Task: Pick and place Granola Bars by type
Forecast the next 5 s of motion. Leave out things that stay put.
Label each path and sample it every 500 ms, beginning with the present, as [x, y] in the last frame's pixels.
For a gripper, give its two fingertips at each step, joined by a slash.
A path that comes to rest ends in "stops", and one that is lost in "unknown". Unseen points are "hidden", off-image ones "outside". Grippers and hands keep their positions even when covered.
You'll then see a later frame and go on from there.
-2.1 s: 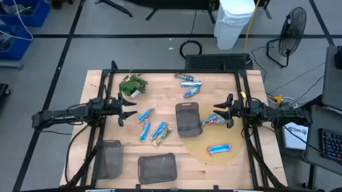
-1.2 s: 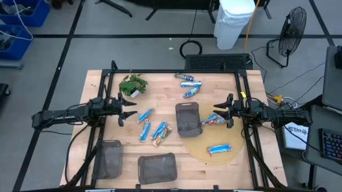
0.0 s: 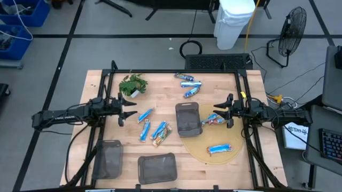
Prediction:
robot's right gripper: [214, 110]/[215, 106] [214, 110]/[215, 106] [214, 110]/[215, 106] [214, 110]/[215, 106] [215, 110]/[215, 105] [219, 105]/[218, 101] [215, 100]/[217, 96] [215, 106]/[217, 102] [217, 107]/[220, 101] [215, 110]/[218, 104] [212, 115]/[215, 108]

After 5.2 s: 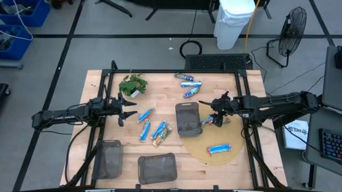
blue-wrapped granola bar: [184, 77] [184, 77] [184, 77] [184, 77] [184, 77] [184, 77] [184, 77] [184, 76] [181, 74] [177, 77] [181, 97]
robot's right gripper: [210, 113]/[213, 107] [204, 82]/[207, 77] [190, 73]/[193, 67] [189, 78]/[191, 73] [191, 77]/[194, 72] [191, 80]/[194, 76] [190, 78]/[192, 75] [190, 76]/[190, 76] [189, 71]/[189, 71] [187, 76]/[187, 76] [192, 96]/[192, 96]

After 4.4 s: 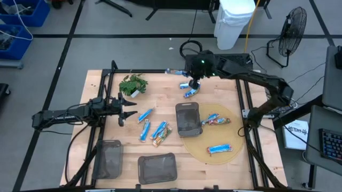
blue-wrapped granola bar: [176, 73] [180, 93] [187, 111] [198, 132] [200, 135] [188, 118] [186, 115] [186, 109] stops
robot's right gripper: [187, 73]/[187, 73] [191, 94]/[191, 94] [199, 103]/[199, 103] [212, 137]/[212, 137] [205, 130]/[205, 130] [200, 115]/[200, 115] [194, 112]/[194, 112] [196, 107]/[196, 107] [196, 107]/[196, 107] [195, 109]/[195, 109] [194, 110]/[194, 110]

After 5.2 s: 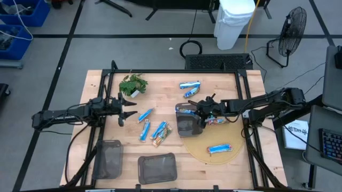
robot's right gripper: [194, 111]/[194, 111] [194, 112]/[194, 111] [190, 109]/[191, 105] [186, 105]/[187, 101] [179, 106]/[179, 106] [182, 107]/[182, 107] [179, 107]/[179, 107] [191, 76]/[191, 76] [192, 81]/[192, 81] [192, 84]/[194, 79] [192, 86]/[194, 81]

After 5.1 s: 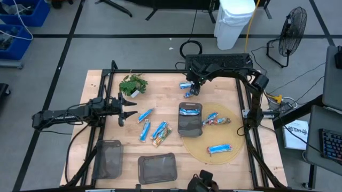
blue and silver granola bar: [190, 85] [190, 85] [190, 86] [190, 86] [188, 81] [185, 84] [183, 105] [184, 115] [185, 124] stops
robot's right gripper: [192, 86]/[194, 81] [194, 86]/[196, 81] [193, 85]/[195, 83] [193, 84]/[193, 84] [193, 76]/[193, 76] [188, 79]/[188, 79] [186, 103]/[186, 103] [190, 121]/[190, 121] [188, 122]/[188, 122] [185, 119]/[185, 119] [184, 117]/[184, 117]

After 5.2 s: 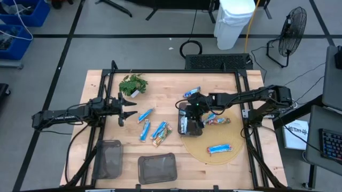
robot's right gripper: [184, 117]/[184, 117] [184, 118]/[183, 118] [184, 118]/[184, 118] [183, 115]/[183, 115] [182, 117]/[182, 117] [182, 117]/[181, 116] [182, 118]/[181, 115] [182, 117]/[182, 113] [183, 119]/[182, 111] [183, 119]/[182, 111] [181, 116]/[180, 107]

